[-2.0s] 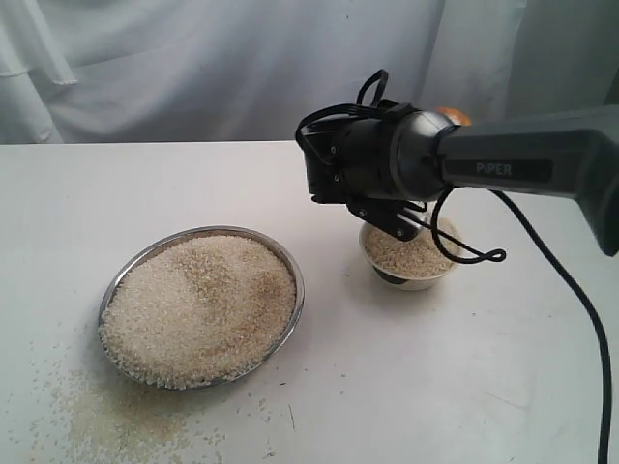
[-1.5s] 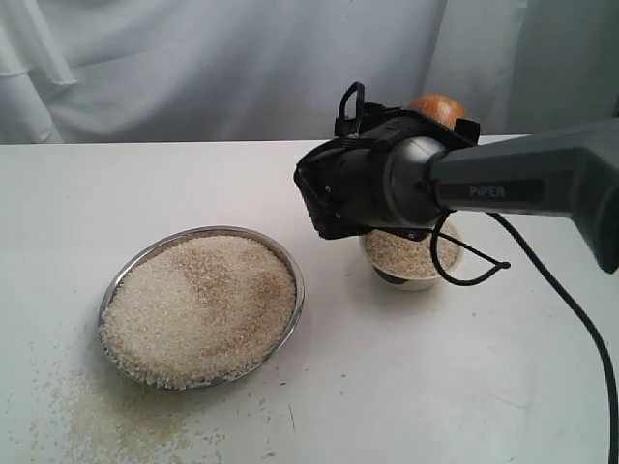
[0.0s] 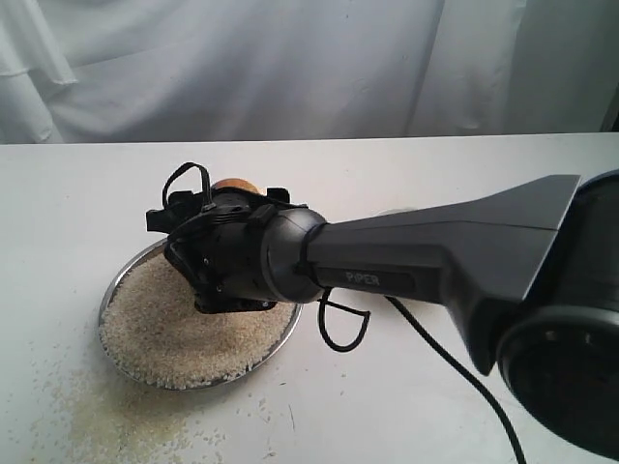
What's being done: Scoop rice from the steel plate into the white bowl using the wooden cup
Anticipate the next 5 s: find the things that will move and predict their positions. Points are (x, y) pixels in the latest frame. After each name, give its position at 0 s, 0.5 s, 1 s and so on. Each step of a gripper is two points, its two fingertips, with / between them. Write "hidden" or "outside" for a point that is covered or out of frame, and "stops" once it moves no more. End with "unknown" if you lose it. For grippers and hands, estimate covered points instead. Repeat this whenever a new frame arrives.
brown wooden cup: (234, 210) (236, 244) (237, 278) (234, 298) (208, 310) (205, 290) (287, 209) (419, 149) (467, 171) hidden (422, 148)
robot's right gripper: (266, 198)/(203, 201) (263, 239)/(201, 244) (269, 284)/(204, 283) (271, 300)/(205, 291) (239, 311)/(179, 280) (239, 304)/(204, 250) (310, 240)/(293, 184) (461, 172)/(439, 116) (508, 177)/(462, 133) (487, 145)/(431, 110) (451, 153)/(392, 131)

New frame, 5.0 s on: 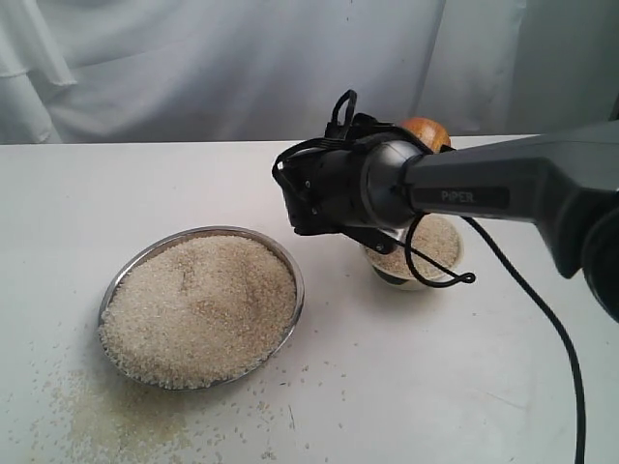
brown wooden cup: (422, 148) (416, 141) (420, 152) (422, 141) (433, 181) (446, 234) (435, 273) (402, 257) (387, 277) (392, 302) (397, 327)
robot's right gripper: (451, 153)/(392, 131) (447, 134)/(385, 125) (451, 148)/(388, 146) (452, 143)/(389, 141) (526, 135)/(461, 101) (479, 271)/(466, 199) (425, 312)/(446, 259) (394, 317)/(423, 273) (380, 351)/(416, 309) (387, 367)/(425, 315) (361, 334)/(403, 275)

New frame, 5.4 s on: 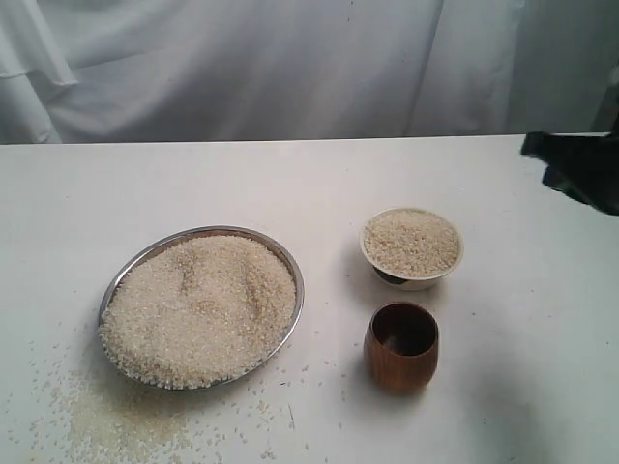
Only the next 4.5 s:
robot's right gripper: (555, 178)/(555, 178) outside outside outside outside outside outside outside stops

